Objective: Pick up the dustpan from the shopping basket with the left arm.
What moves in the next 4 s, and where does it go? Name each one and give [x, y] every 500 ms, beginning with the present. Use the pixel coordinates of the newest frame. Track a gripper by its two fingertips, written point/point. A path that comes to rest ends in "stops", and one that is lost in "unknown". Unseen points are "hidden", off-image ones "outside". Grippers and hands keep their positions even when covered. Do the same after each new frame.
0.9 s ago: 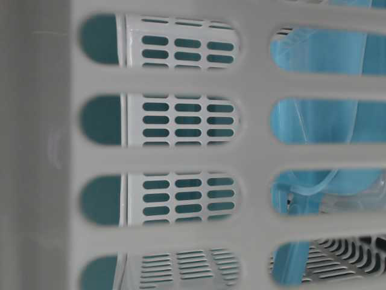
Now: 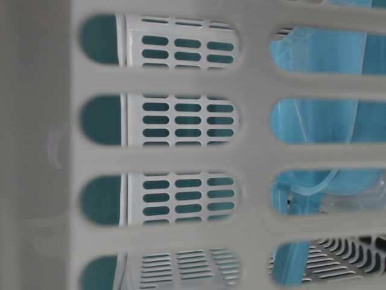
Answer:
blue plastic dustpan: [332, 115] [332, 115] [332, 115] [332, 115] [272, 121] hidden hidden hidden hidden
black robot gripper: outside outside [226, 210]/[212, 196] [325, 227]/[305, 211] [267, 213]/[255, 204] outside outside outside outside

